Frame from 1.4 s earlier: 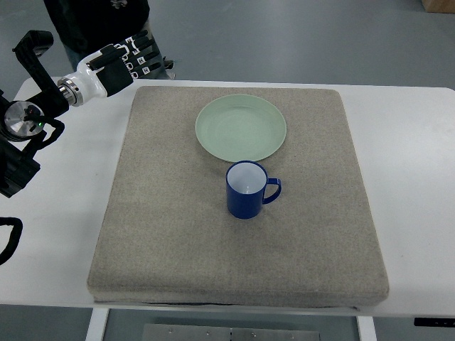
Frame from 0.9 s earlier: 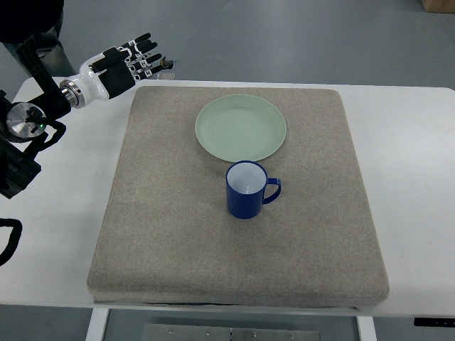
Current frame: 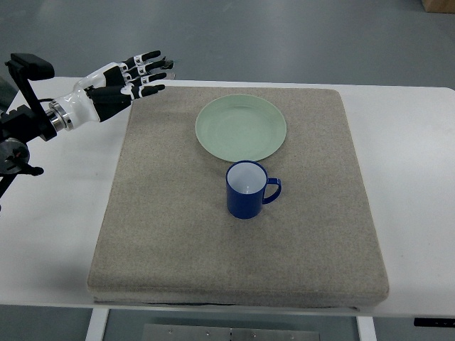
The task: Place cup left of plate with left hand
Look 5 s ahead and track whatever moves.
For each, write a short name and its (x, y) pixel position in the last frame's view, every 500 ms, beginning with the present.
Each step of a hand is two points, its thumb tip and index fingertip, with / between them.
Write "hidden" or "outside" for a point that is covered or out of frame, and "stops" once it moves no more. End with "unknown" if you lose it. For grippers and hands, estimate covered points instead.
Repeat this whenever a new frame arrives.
blue mug with white interior: (249, 190) (249, 190) (249, 190) (251, 190) (253, 189) (247, 180) (209, 138) (171, 97) (156, 101) (151, 110) (150, 114)
black and white robot hand: (164, 87)/(159, 53) (199, 158)/(213, 108) (231, 193)/(247, 143) (248, 204)/(264, 156) (253, 202)/(269, 163) (247, 190)/(258, 157) (213, 146)/(215, 115) (179, 102)/(172, 73) (165, 104)/(155, 78) (161, 114)/(149, 87) (162, 122)/(147, 84)

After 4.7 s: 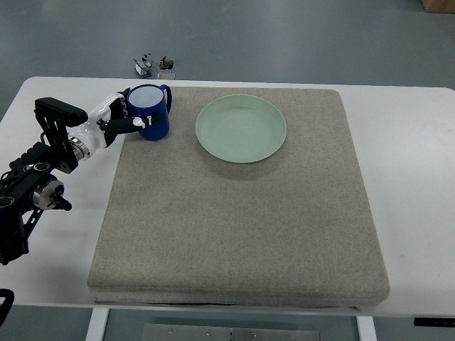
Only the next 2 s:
black and white robot hand: (161, 118)/(148, 90) (151, 109)/(135, 70) (104, 53)/(96, 20) (80, 32)/(103, 4) (95, 35)/(120, 13)

